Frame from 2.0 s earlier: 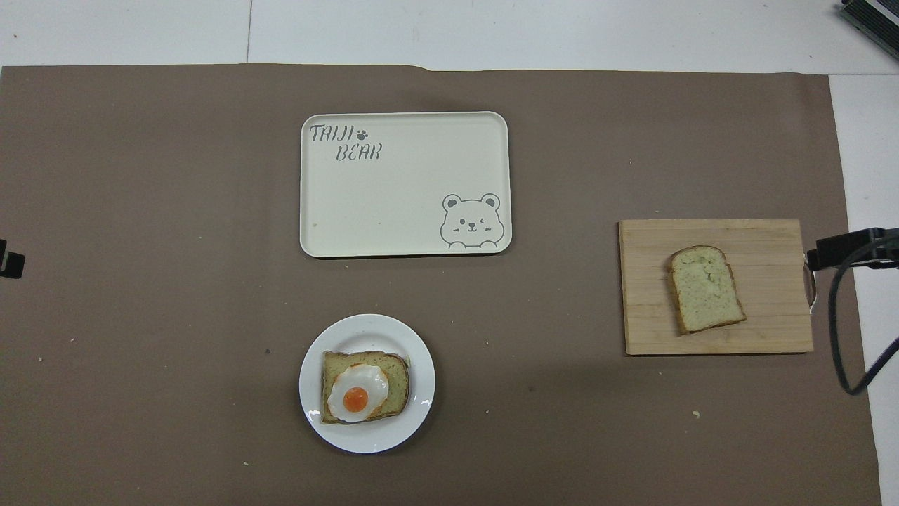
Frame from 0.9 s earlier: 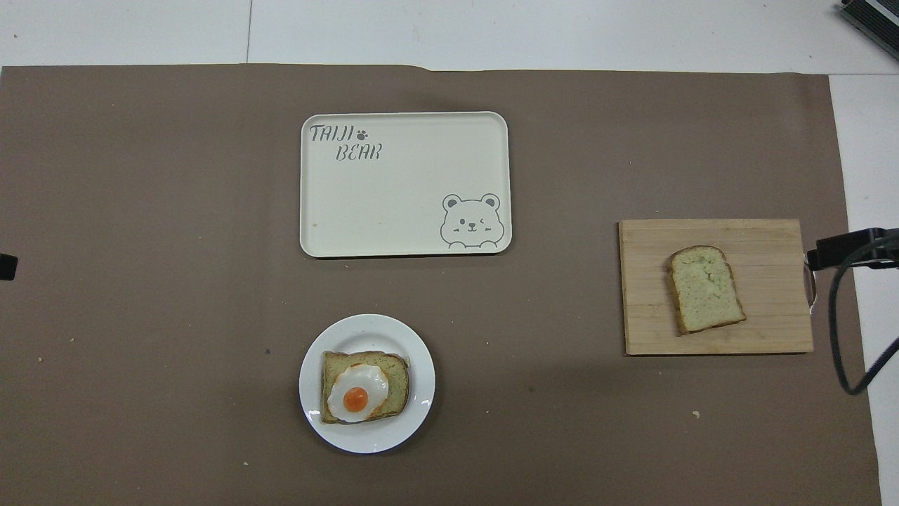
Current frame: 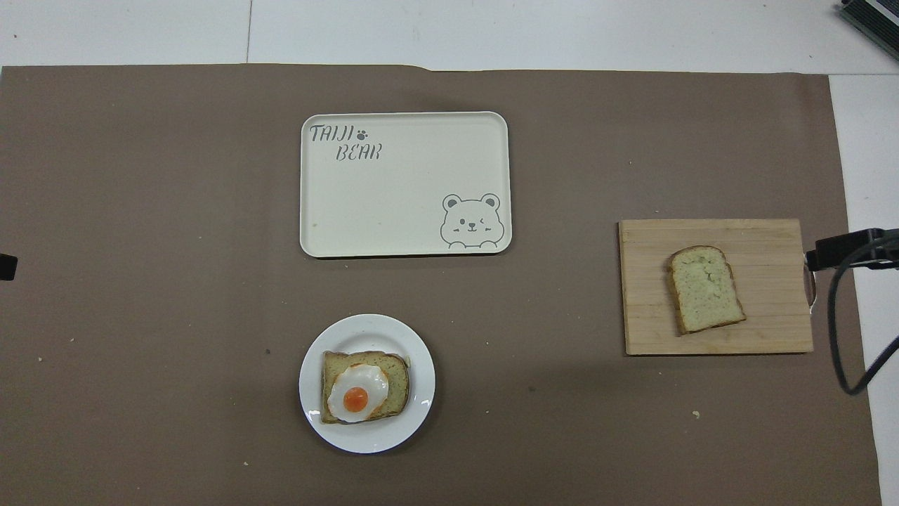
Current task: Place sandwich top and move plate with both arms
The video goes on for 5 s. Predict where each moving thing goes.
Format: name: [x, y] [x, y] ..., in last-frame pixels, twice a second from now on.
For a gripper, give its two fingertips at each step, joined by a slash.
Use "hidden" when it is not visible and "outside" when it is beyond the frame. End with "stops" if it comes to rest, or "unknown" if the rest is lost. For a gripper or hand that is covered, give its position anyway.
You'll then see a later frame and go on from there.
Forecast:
robot's right gripper: [897, 259]/[815, 260] [897, 259]/[815, 260] outside/[820, 258] outside/[821, 258] [886, 258]/[808, 259] [854, 264]/[782, 264] [803, 263]/[742, 267] [784, 259]/[731, 268] [762, 265]/[717, 275] [747, 274]/[705, 282] [739, 279]/[711, 285]

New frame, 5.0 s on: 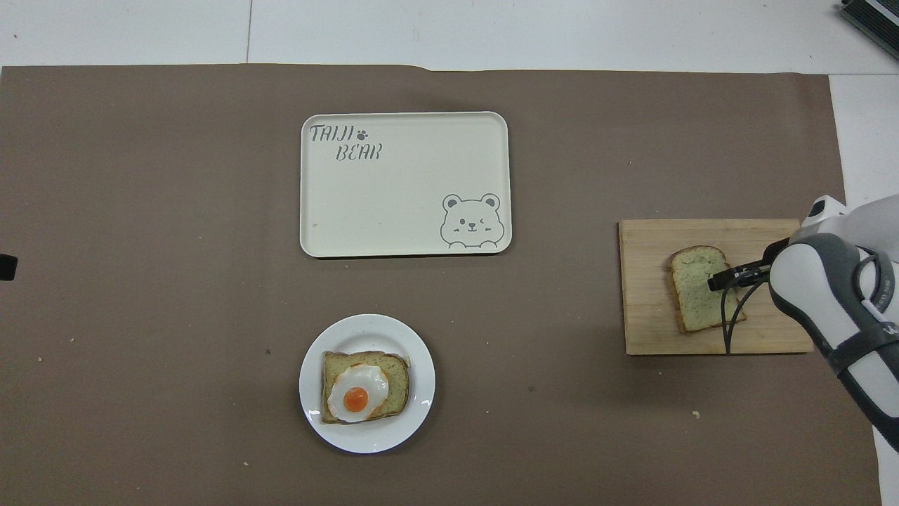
plain bread slice: [707, 290] [704, 288] [703, 285] [689, 293] [620, 316] [527, 331] [436, 358] [382, 386] [367, 392] stops
robot's right gripper: [740, 279]/[711, 285] [727, 282]/[722, 282] [728, 274]/[726, 275] [723, 284]/[721, 285] [659, 304]/[657, 304] [547, 318]/[544, 318] [464, 349]/[461, 349] [401, 390]/[398, 390] [392, 387]/[390, 387] [405, 380]/[386, 379] [448, 336]/[396, 333]

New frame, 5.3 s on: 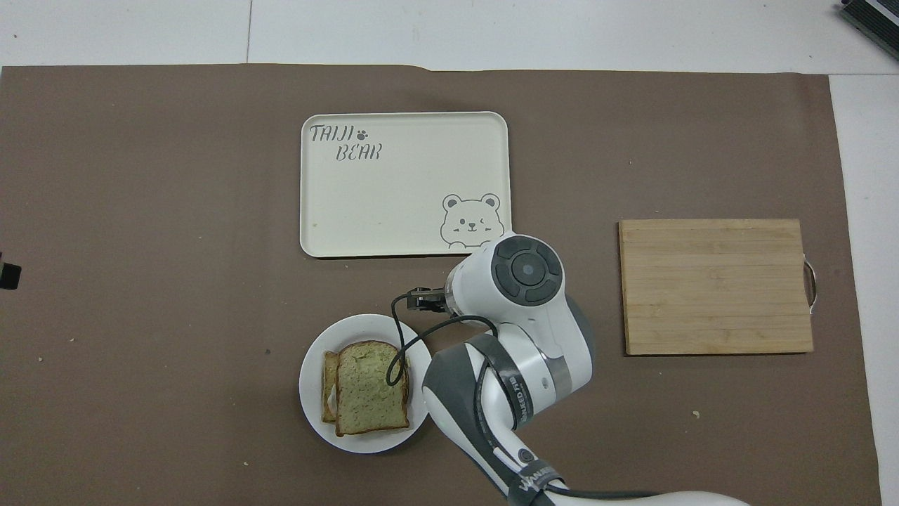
plain bread slice: [371, 388] [371, 388] [371, 388] [371, 388] [371, 388] [371, 388] [371, 388] [371, 388] [372, 390] [368, 379] [360, 326]
round white plate: [367, 382] [367, 382] [367, 382] [367, 382] [367, 382] [367, 382] [367, 382] [367, 382] [368, 385] [365, 375] [357, 322]
bread slice with fried egg: [364, 387] [364, 387] [364, 387] [364, 387] [364, 387] [364, 387] [364, 387] [364, 387] [365, 389] [362, 379] [354, 326]
robot's left gripper: [9, 277]/outside [92, 285]/[22, 279] [203, 318]/[159, 311] [255, 344]/[227, 336] [284, 363]/[265, 357] [297, 378]/[287, 375] [304, 379]/[297, 378] [310, 381]/[304, 380] [316, 391]/[315, 390] [309, 390]/[308, 390] [302, 331]/[302, 331]
robot's right gripper: [474, 307]/[423, 305] [544, 285]/[488, 281] [618, 308]/[557, 307] [713, 308]/[654, 307] [792, 293]/[730, 286] [844, 249]/[773, 243] [898, 233]/[818, 226] outside/[819, 241] [897, 251]/[817, 244] [892, 256]/[812, 250] [888, 261]/[809, 255]

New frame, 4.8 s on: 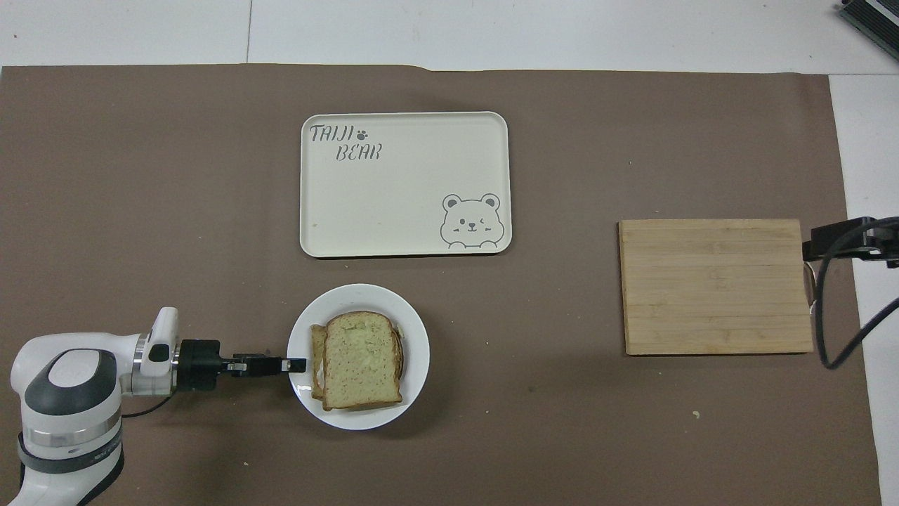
plain bread slice: [361, 360] [378, 278] [418, 193] [412, 154] [411, 167] stops
round white plate: [358, 356] [373, 275] [410, 191] [402, 154] [403, 167] stops
bread slice with fried egg: [355, 360] [371, 279] [407, 197] [400, 160] [400, 173] stops
robot's left gripper: [304, 365]/[304, 364] [312, 283]/[311, 283] [360, 209]/[360, 210] [357, 176]/[356, 177] [358, 189]/[357, 190] [340, 165]/[328, 183] [296, 178]/[258, 184] [164, 178]/[98, 158] [10, 206]/outside outside [10, 259]/outside

